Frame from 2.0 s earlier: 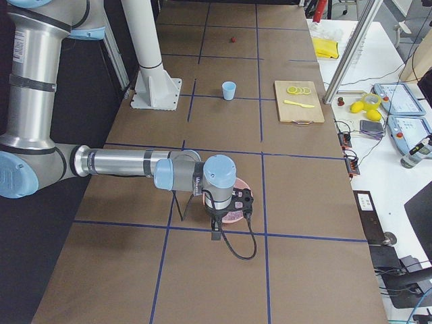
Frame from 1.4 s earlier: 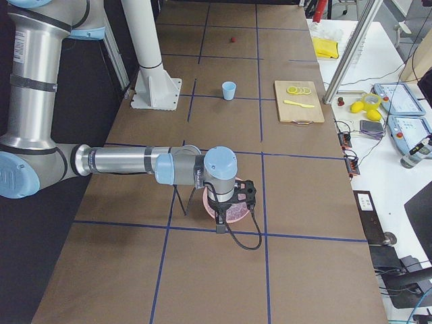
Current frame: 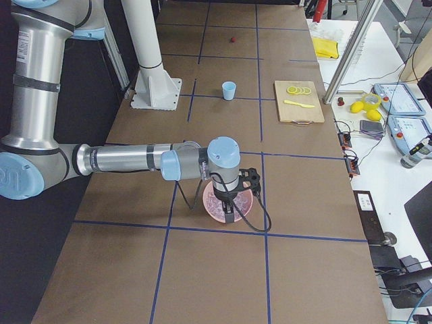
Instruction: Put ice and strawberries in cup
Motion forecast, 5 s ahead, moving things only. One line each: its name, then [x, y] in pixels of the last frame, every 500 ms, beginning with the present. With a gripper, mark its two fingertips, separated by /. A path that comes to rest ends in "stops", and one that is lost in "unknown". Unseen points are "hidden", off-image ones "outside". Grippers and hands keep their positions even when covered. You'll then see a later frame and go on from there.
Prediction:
clear ice cube: [232, 210] [232, 210] [232, 210] [232, 210] [232, 210] [234, 206] [237, 199] [241, 191] [240, 158] [238, 118] [228, 86]
robot's right gripper: [226, 197]/[229, 219] [232, 185]/[235, 206] [236, 185]/[238, 205] [233, 192]/[235, 211] [233, 195]/[234, 210] [233, 200]/[234, 206] [240, 196]/[240, 202] [244, 185]/[244, 191] [243, 154]/[244, 159] [238, 113]/[238, 117] [228, 78]/[227, 82]

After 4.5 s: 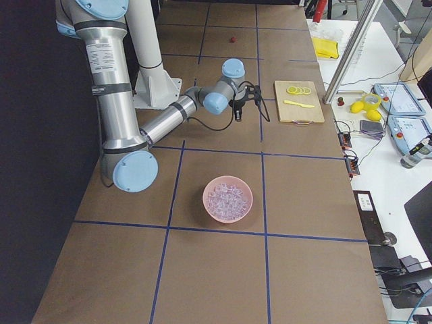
clear ice cube: [238, 120] [229, 89] [227, 78] [229, 80] [231, 82] hidden hidden hidden hidden hidden hidden
robot's right gripper: [239, 117]/[239, 121] [228, 80]/[228, 83] [228, 76]/[228, 79] [232, 79]/[231, 82] [232, 75]/[231, 82] [230, 73]/[230, 83] [231, 88]/[234, 99] [237, 113]/[245, 125] [230, 149]/[240, 164] [223, 176]/[237, 192] [225, 186]/[236, 204]

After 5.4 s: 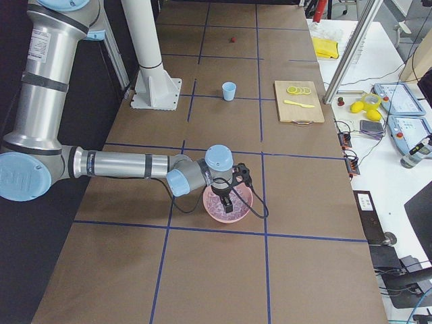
clear ice cube: [223, 208] [223, 208] [223, 208] [223, 208] [223, 208] [228, 197] [236, 176] [244, 155] [242, 133] [237, 110] [232, 87]
robot's right gripper: [220, 190]/[228, 209] [218, 194]/[225, 211] [218, 195]/[225, 211] [218, 196]/[224, 211] [219, 203]/[221, 208] [221, 202]/[223, 207] [227, 193]/[229, 197] [239, 158]/[241, 162] [241, 116]/[242, 120] [233, 90]/[233, 93] [230, 78]/[230, 81]

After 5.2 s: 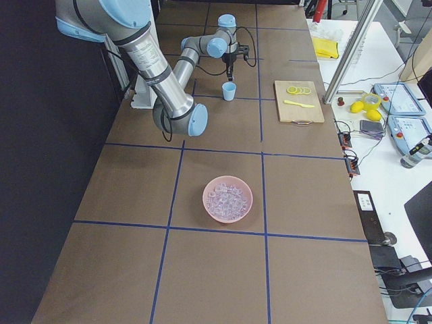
robot's right gripper: [231, 78]/[230, 81] [230, 79]/[230, 84] [230, 73]/[230, 83] [228, 83]/[230, 95] [228, 112]/[234, 125] [222, 143]/[231, 158] [218, 170]/[229, 187] [218, 182]/[228, 198] [215, 189]/[225, 205] [217, 190]/[226, 204] [220, 195]/[224, 201]

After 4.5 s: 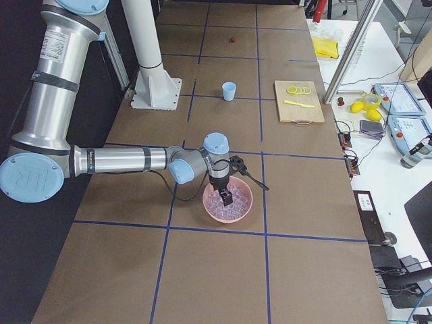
clear ice cube: [227, 199] [227, 199] [228, 195] [229, 190] [230, 182] [233, 147] [236, 111] [237, 85] [232, 80] hidden hidden
robot's right gripper: [217, 190]/[226, 204] [220, 195]/[224, 201] [222, 195]/[225, 199] [226, 188]/[228, 192] [230, 175]/[231, 180] [241, 145]/[242, 149] [242, 109]/[242, 112] [236, 78]/[236, 81] [232, 74]/[232, 77] [229, 77]/[229, 80] [230, 73]/[229, 81]

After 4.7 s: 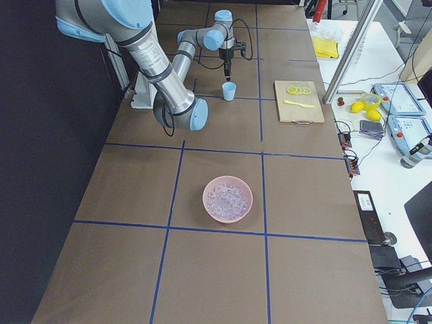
robot's left gripper: outside outside outside outside/[241, 1] [245, 2]/[241, 6] [245, 4]/[242, 9] [238, 15]/[236, 21] [233, 29]/[230, 35] [232, 33]/[230, 39] stops
robot's right gripper: [229, 75]/[228, 80] [234, 72]/[233, 82] [248, 89]/[250, 100] [259, 121]/[267, 136] [243, 171]/[252, 192] [213, 203]/[218, 227] [211, 204]/[214, 229] stops

